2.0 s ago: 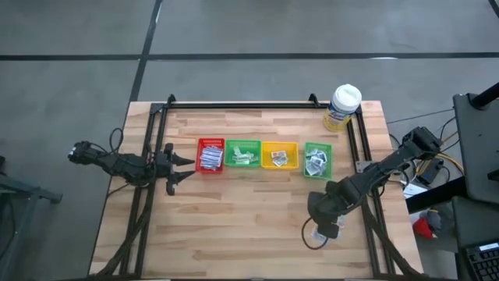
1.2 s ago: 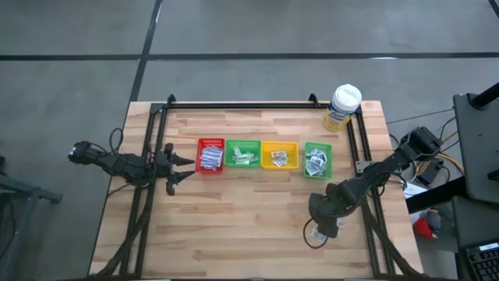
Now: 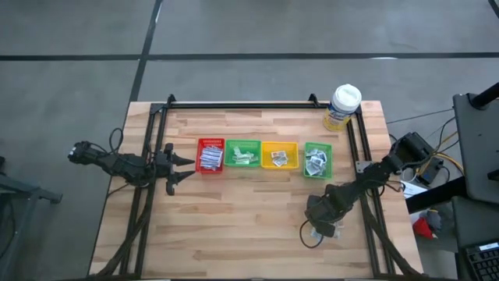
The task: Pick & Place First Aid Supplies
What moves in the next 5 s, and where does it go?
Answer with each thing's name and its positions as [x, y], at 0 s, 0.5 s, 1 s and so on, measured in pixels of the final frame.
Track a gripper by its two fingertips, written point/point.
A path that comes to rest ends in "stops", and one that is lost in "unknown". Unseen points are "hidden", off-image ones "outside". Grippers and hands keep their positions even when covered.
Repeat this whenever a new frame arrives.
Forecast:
robot's right gripper: [325, 218]/[326, 214] [325, 215]/[325, 215] [318, 213]/[318, 213] [307, 209]/[307, 209] [285, 174]/[285, 174] [284, 156]/[284, 156] [282, 149]/[282, 149] [279, 153]/[279, 152] [278, 155]/[278, 155] stops

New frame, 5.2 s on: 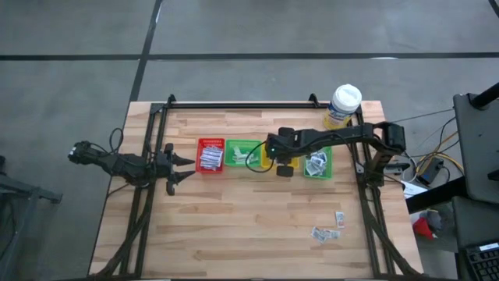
robot's right gripper: [278, 157]/[278, 153] [280, 154]/[280, 150] [299, 183]/[298, 179] [318, 204]/[319, 199] [335, 215]/[338, 209] [336, 213]/[341, 208] [336, 213]/[341, 209] [333, 213]/[339, 211] [334, 216]/[340, 214] [335, 220]/[340, 218] [334, 222]/[338, 220]

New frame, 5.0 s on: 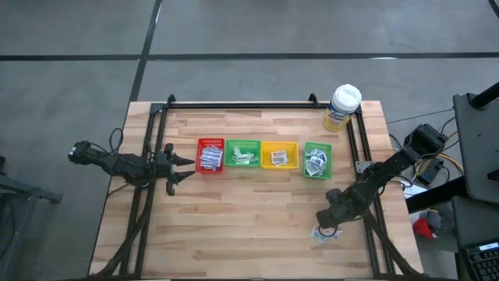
small white first aid packet: hidden hidden hidden hidden [298, 214] [288, 196] [281, 174] [278, 151] hidden hidden hidden
robot's right gripper: [334, 222]/[338, 220] [336, 220]/[338, 219] [338, 212]/[338, 212] [317, 206]/[317, 205] [294, 215]/[294, 215] [290, 207]/[290, 207] [280, 171]/[280, 171] [279, 148]/[279, 148] [277, 148]/[277, 148] [274, 156]/[274, 156] [275, 159]/[275, 159]

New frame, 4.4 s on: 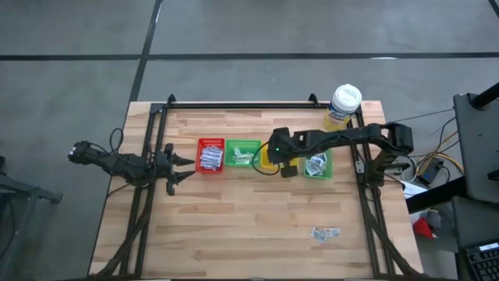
robot's right gripper: [275, 155]/[275, 155] [276, 159]/[276, 159] [276, 159]/[276, 159] [277, 160]/[276, 157] [284, 154]/[284, 150] [299, 168]/[299, 166] [306, 189]/[306, 189] [315, 211]/[315, 211] [319, 228]/[319, 228] [330, 232]/[330, 232] [338, 229]/[338, 229]

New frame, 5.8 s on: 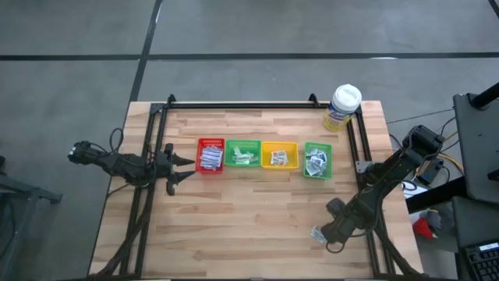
robot's right gripper: [338, 232]/[342, 229] [336, 234]/[342, 230] [335, 233]/[341, 230] [337, 232]/[341, 230] [339, 230]/[340, 230] [341, 228]/[341, 228] [341, 222]/[341, 222] [338, 218]/[338, 218] [339, 221]/[339, 221] [345, 227]/[345, 227] [344, 225]/[347, 223]

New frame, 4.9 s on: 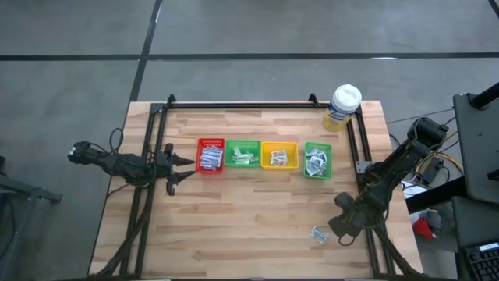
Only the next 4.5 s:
small white first aid packet: hidden hidden hidden hidden hidden hidden hidden [312, 218] [307, 207] [306, 198]
robot's right gripper: [344, 225]/[347, 224] [338, 224]/[342, 221] [338, 223]/[343, 220] [340, 223]/[345, 221] [343, 222]/[344, 222] [341, 217]/[341, 217] [332, 215]/[332, 215] [315, 212]/[315, 212] [307, 206]/[307, 206] [305, 191]/[305, 191]

